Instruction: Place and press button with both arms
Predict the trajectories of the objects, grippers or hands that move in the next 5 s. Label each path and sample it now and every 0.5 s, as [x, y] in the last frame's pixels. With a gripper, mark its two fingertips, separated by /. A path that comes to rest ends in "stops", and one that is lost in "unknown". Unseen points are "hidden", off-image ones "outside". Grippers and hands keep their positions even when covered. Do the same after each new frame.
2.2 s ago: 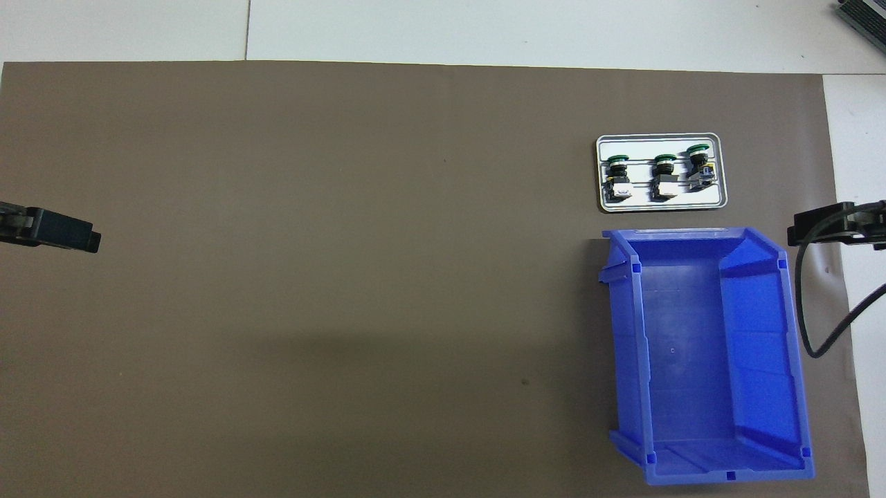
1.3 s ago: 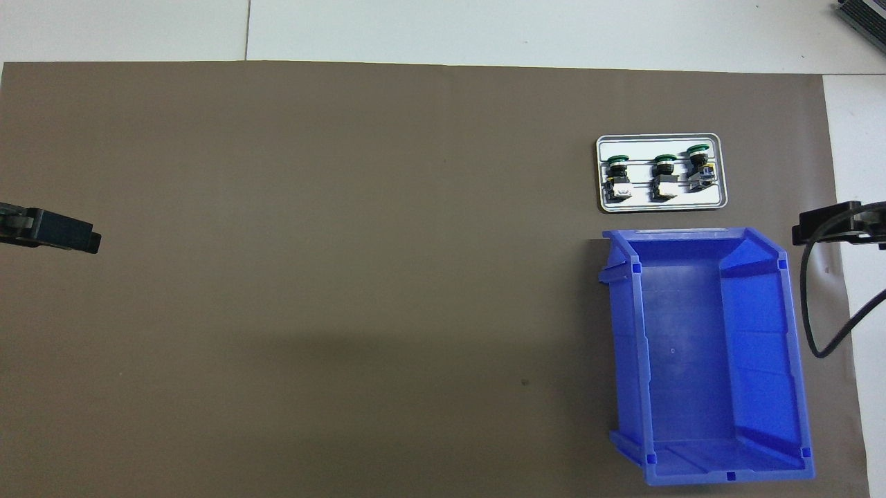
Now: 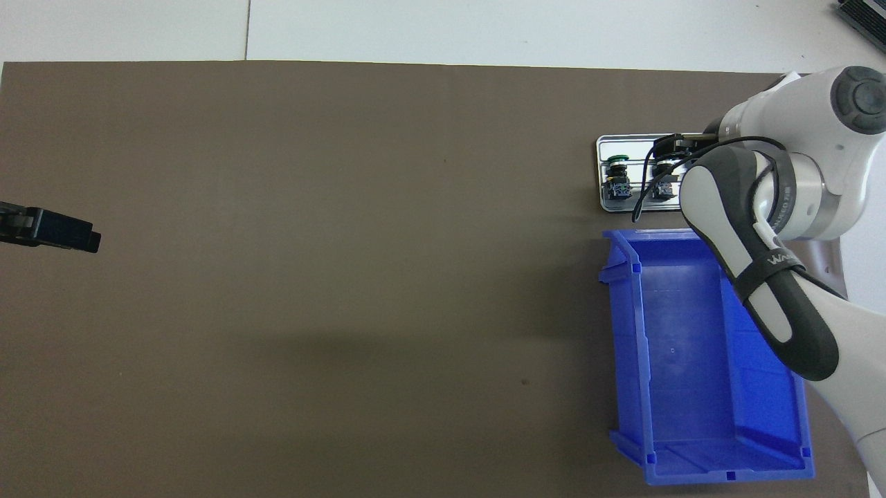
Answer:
green push button: [664, 177] [664, 177] [664, 177] [672, 163] [692, 128] [598, 122] hidden hidden hidden hidden [406, 274]
robot's left gripper: [89, 240]/[11, 231] [89, 240]/[11, 231] [89, 240]/[11, 231] [89, 240]/[11, 231] [89, 240]/[11, 231] [89, 240]/[11, 231] [89, 240]/[11, 231] [89, 240]/[11, 231] [89, 240]/[11, 231] [89, 241]/[11, 229] [101, 242]/[34, 208]
robot's right gripper: [710, 156]/[659, 154] [692, 173]/[646, 171] [683, 180]/[642, 180] [675, 184]/[655, 185] [696, 144]/[674, 141] [612, 144]/[593, 128] [479, 192]/[471, 168] [402, 265]/[403, 242] [397, 280]/[398, 259] [399, 289]/[395, 248] [466, 228]/[439, 180]

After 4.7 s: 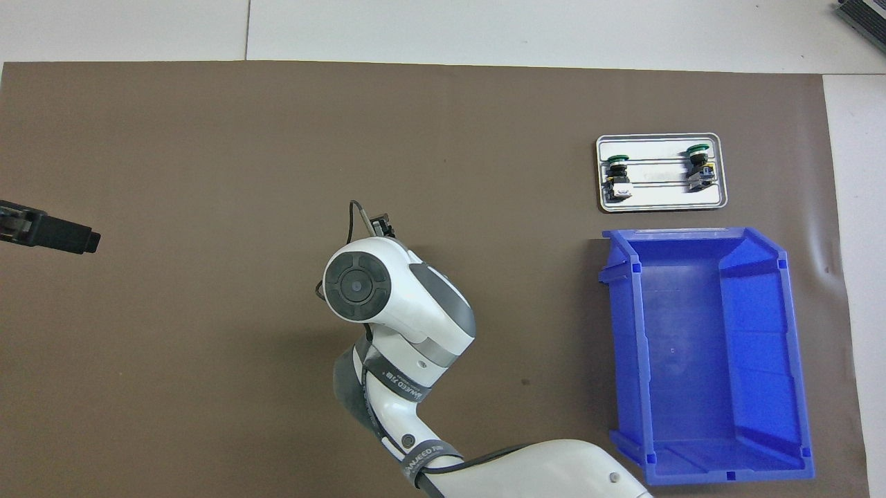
green push button: hidden [406, 274] [406, 274] [406, 274] hidden hidden hidden hidden [392, 231] [366, 237] [355, 252]
robot's left gripper: [88, 240]/[12, 221] [140, 243]/[84, 198] [240, 243]/[208, 187] [339, 238]/[319, 185] [399, 265]/[388, 215] [425, 281]/[418, 234] [425, 290]/[420, 252] [430, 266]/[426, 245] [415, 238]/[406, 218] [374, 237]/[365, 218] [368, 251]/[361, 231]
robot's right gripper: [404, 280]/[390, 232] [532, 203]/[494, 159] [681, 170]/[624, 143] [813, 199]/[741, 177] [869, 235]/[791, 213] [876, 240]/[796, 222] [872, 240]/[791, 225] stops

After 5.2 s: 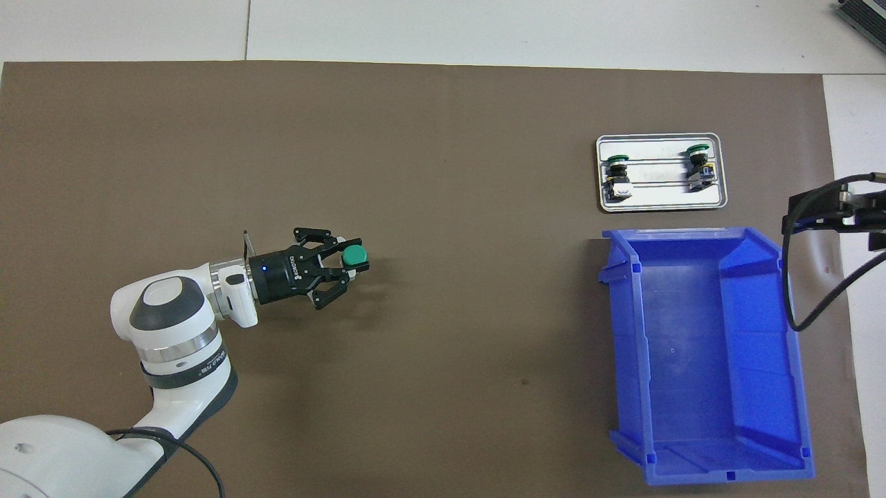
green push button: [354, 257] [350, 289] [349, 292] [347, 295] [346, 297] [346, 297] [346, 297] [346, 297] [346, 297] hidden hidden
robot's left gripper: [366, 258]/[359, 239] [360, 290]/[354, 270] [342, 301]/[327, 255] [309, 301]/[299, 254] [269, 284]/[263, 241] [267, 270]/[251, 236] [295, 271]/[276, 255] [310, 268]/[309, 268] [331, 280]/[331, 280] [345, 291]/[344, 291] [339, 284]/[338, 284]

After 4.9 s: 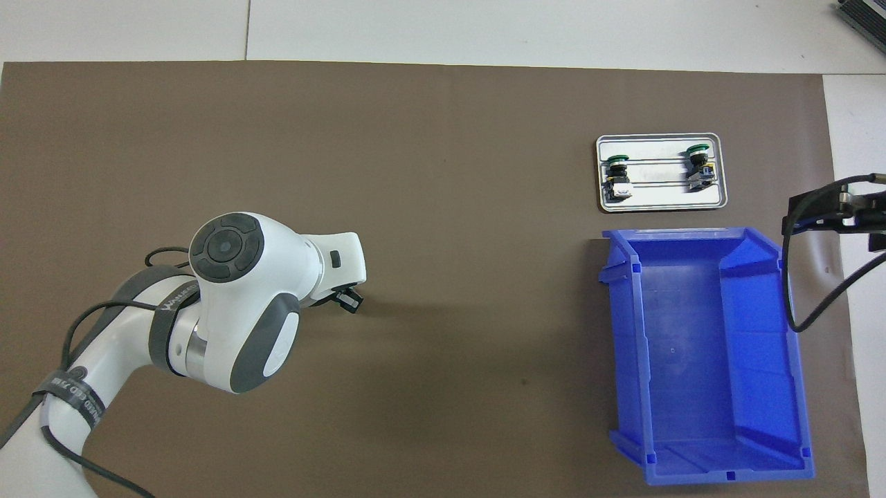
robot's left gripper: [341, 286]/[340, 286] [294, 266]/[279, 259] [183, 233]/[122, 220] [86, 199]/[8, 188] [87, 205]/[9, 201] [86, 222]/[8, 219] [73, 225]/outside [66, 227]/outside stops

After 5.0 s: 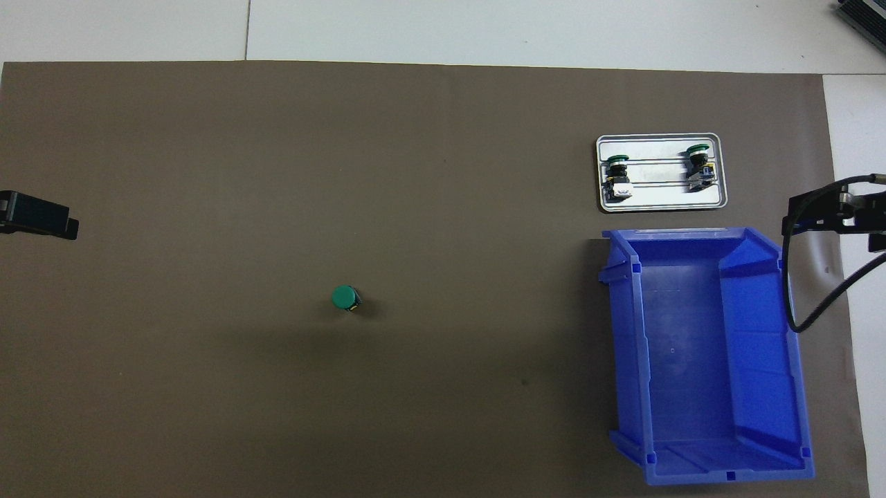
robot's right gripper: [870, 242]/[789, 227] [870, 242]/[789, 227] [870, 242]/[789, 227] [870, 242]/[789, 227] [870, 242]/[789, 227] [869, 240]/[789, 227] [710, 229]/[636, 227] [498, 260]/[430, 256] [375, 273]/[316, 276] [360, 278]/[308, 289] [371, 287]/[322, 300]

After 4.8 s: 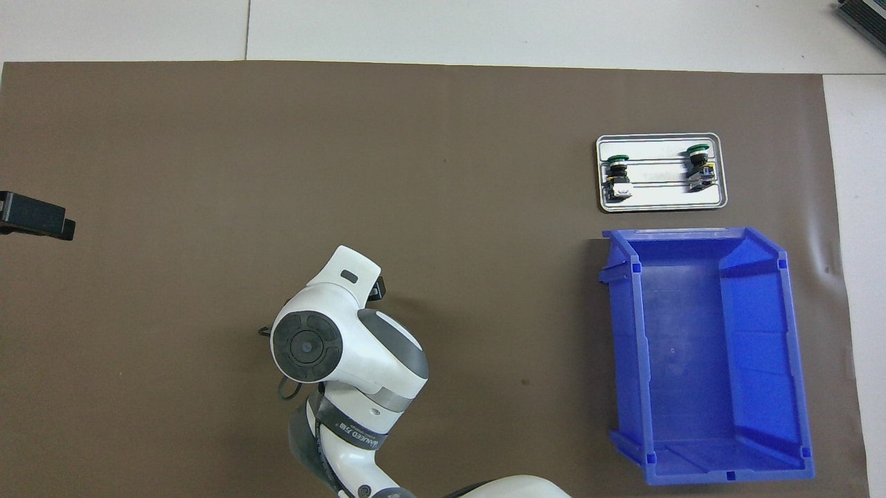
green push button: hidden hidden hidden hidden [669, 205] [698, 252] [694, 288] [680, 296] [667, 297] stops
robot's right gripper: [365, 283]/[315, 295] [365, 290]/[329, 300] [348, 286]/[329, 291] [432, 216]/[408, 218] [650, 197]/[625, 200] [706, 252]/[684, 257] [697, 287]/[678, 291] [692, 298]/[668, 302] [732, 270]/[680, 274] [800, 239]/[736, 235] outside/[824, 230]

